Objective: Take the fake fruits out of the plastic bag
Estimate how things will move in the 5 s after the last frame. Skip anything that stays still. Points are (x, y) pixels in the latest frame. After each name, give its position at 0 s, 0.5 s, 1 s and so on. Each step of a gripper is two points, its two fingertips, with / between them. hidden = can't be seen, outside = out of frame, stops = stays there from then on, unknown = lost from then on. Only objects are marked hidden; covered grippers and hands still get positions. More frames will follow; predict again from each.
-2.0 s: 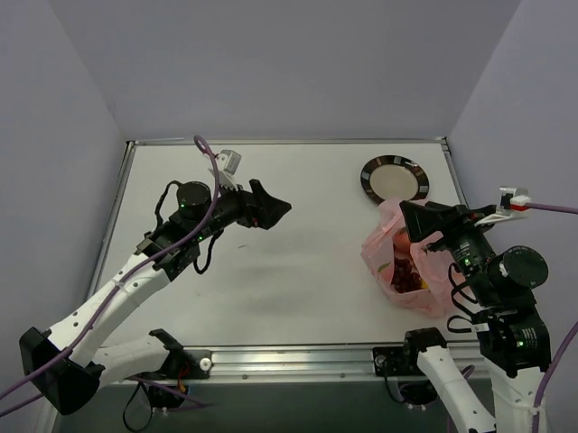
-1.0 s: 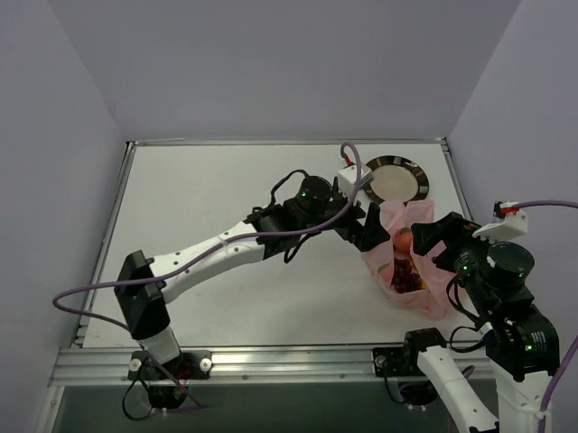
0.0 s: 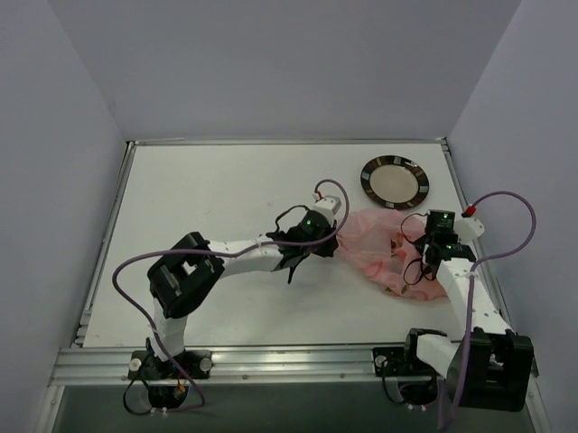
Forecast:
pink plastic bag: (394, 253) (404, 252) (392, 247) (392, 247) (393, 247) (387, 247) (387, 245) (386, 244) (391, 240) (399, 237) (401, 245)
robot's left gripper: (340, 245)/(340, 245) (352, 271)/(354, 271) (329, 245)/(346, 253) (388, 269)/(389, 270) (361, 238)/(381, 245) (361, 240)/(361, 240) (350, 247)/(350, 247) (360, 240)/(360, 240) (357, 235)/(357, 235) (350, 241)/(350, 241) (351, 241)/(351, 241)
robot's right gripper: (423, 246)/(423, 246) (427, 238)/(427, 238) (404, 224)/(404, 224) (405, 230)/(405, 230) (407, 234)/(407, 234) (406, 234)/(406, 234) (410, 205)/(422, 219) (403, 186)/(413, 191) (372, 238)/(373, 238) (421, 225)/(432, 236) (421, 241)/(438, 265)

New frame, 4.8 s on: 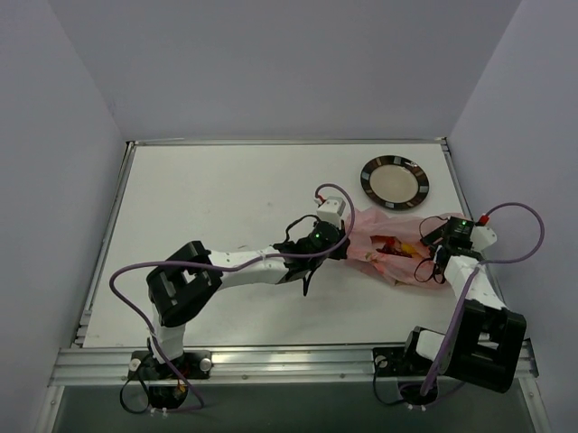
pink plastic bag: (402, 246) (399, 243) (397, 240) (394, 237) (393, 236) (392, 236) (390, 234) (387, 233) (387, 239) stops
fake peach: hidden hidden hidden hidden hidden hidden hidden (372, 215) (372, 221) (375, 235) (375, 241)
red berry cluster with green leaves: (390, 245) (390, 242) (389, 238) (390, 235) (390, 233) (389, 232) hidden hidden hidden hidden hidden
dark red grape bunch: (395, 253) (395, 254) (396, 255) (396, 255) (392, 254) (390, 254) (389, 250) (388, 247) (386, 253) stops
robot's left gripper: (350, 241)/(350, 241) (341, 242)/(358, 247) (359, 249)/(373, 257) (375, 248)/(376, 249) (360, 269)/(361, 269) (356, 248)/(368, 254) (332, 234)/(353, 243) (337, 237)/(337, 237) (343, 235)/(343, 235) (344, 235)/(344, 235) (338, 235)/(338, 235)
robot's right gripper: (428, 244)/(443, 265) (417, 225)/(437, 248) (413, 238)/(415, 239) (402, 230)/(402, 230) (395, 209)/(395, 209) (396, 213)/(403, 218) (365, 229)/(379, 237) (354, 211)/(372, 220) (359, 215)/(376, 223) (369, 234)/(388, 243) (365, 232)/(384, 240)

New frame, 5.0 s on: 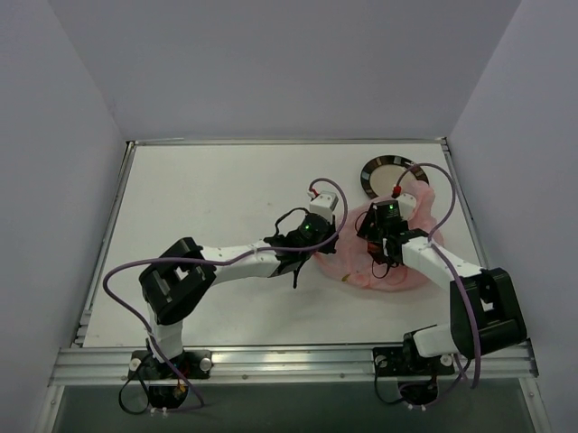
fake peach: (375, 241) (378, 238) (378, 241) (378, 234) (378, 228) (370, 220) (363, 183) (380, 166) (393, 164) stops
robot's right gripper: (364, 231)/(384, 240) (374, 217)/(394, 227) (368, 232)/(389, 242) (363, 231)/(378, 239) (373, 230)/(390, 238) (361, 221)/(377, 227) (354, 159)/(369, 166) (378, 169)/(392, 179) (381, 166)/(396, 175) (389, 149)/(414, 165) (399, 220)/(403, 222)

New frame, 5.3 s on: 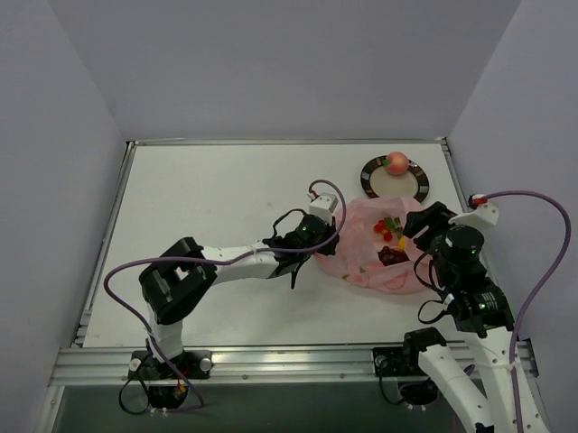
red berry cluster with green leaves: (388, 229) (388, 229) (388, 229) hidden hidden (392, 222) (369, 233) hidden hidden hidden (413, 181)
robot's left gripper: (340, 237)/(340, 237) (341, 236)/(341, 236) (341, 236)/(341, 236) (340, 240)/(340, 240) (340, 241)/(340, 241) (339, 241)/(339, 241) (341, 239)/(341, 239) (321, 241)/(321, 241) (324, 242)/(324, 242) (320, 225)/(339, 232) (329, 218)/(354, 232)
robot's right gripper: (407, 214)/(424, 222) (384, 222)/(385, 222) (380, 231)/(382, 233) (374, 225)/(389, 234) (382, 220)/(386, 223) (383, 228)/(388, 230) (358, 241)/(362, 243) (397, 138)/(402, 140) (423, 168)/(427, 171) (414, 171)/(418, 174) (406, 161)/(425, 177)

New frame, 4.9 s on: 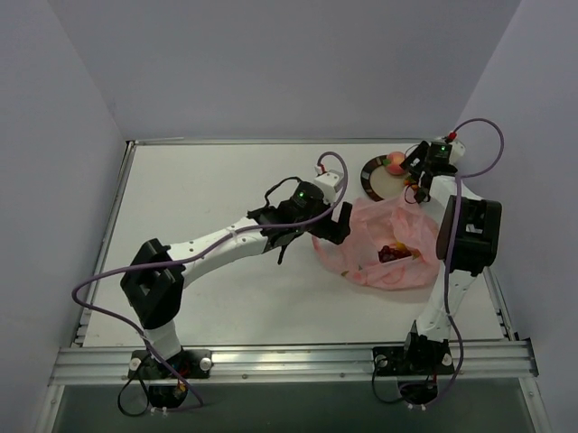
pink plastic bag: (380, 242) (382, 241) (384, 240) (386, 237) (383, 240) (379, 244) (375, 247) (379, 242) (379, 243) (370, 245) (357, 249)
dark red grape bunch: (393, 255) (393, 255) (393, 255) hidden hidden hidden hidden (372, 243) (371, 232) (376, 205) (394, 168)
yellow fake fruit: (402, 248) (402, 245) (401, 244) hidden hidden hidden hidden (384, 228) (389, 231) (387, 244) (371, 243)
robot's left gripper: (327, 221)/(351, 233) (339, 228)/(363, 244) (341, 241)/(367, 255) (350, 230)/(377, 240) (345, 242)/(345, 242) (343, 247)/(343, 247) (343, 255)/(343, 255) (346, 254)/(346, 254) (352, 245)/(352, 245) (340, 245)/(340, 245) (319, 253)/(319, 253)
robot's right gripper: (405, 164)/(422, 179) (417, 145)/(437, 162) (385, 205)/(391, 208) (391, 237)/(393, 238) (386, 248)/(388, 249) (368, 252)/(382, 260) (369, 254)/(385, 263) (381, 235)/(382, 236) (371, 232)/(372, 232) (385, 191)/(386, 191) (417, 153)/(418, 153)

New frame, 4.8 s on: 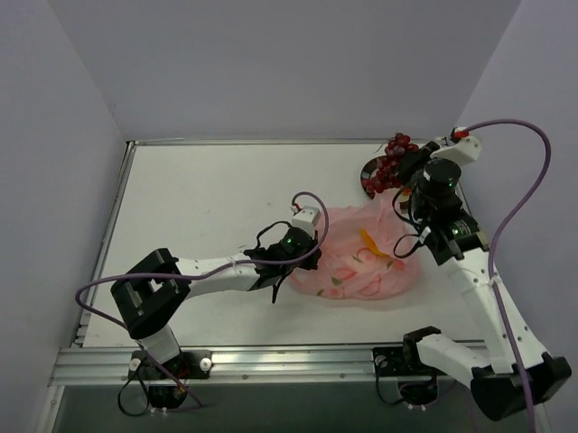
pink plastic bag: (358, 250) (355, 248) (356, 248) (361, 248) (367, 247) (371, 245) (374, 242) (379, 236) (384, 233) (389, 232) (390, 234)
dark red grape bunch: (389, 164) (403, 175) (403, 182) (403, 182) (404, 182) stops
yellow fake fruit: (371, 243) (372, 245) (372, 245) (372, 239) (375, 235) (377, 233) hidden hidden hidden hidden hidden
robot's left gripper: (321, 253)/(321, 253) (318, 253)/(318, 253) (321, 253)/(321, 253) (329, 250)/(329, 250) (341, 245)/(341, 245) (345, 242)/(345, 242) (348, 244)/(348, 244) (349, 246)/(349, 246) (349, 250)/(349, 250) stops
robot's right gripper: (403, 153)/(404, 153) (414, 164)/(414, 165) (406, 164)/(408, 165) (404, 156)/(420, 175) (401, 172)/(401, 172) (369, 244)/(369, 244) (367, 228)/(380, 236) (369, 221)/(391, 234) (376, 215)/(399, 230) (391, 219)/(393, 221) (386, 235)/(392, 239)

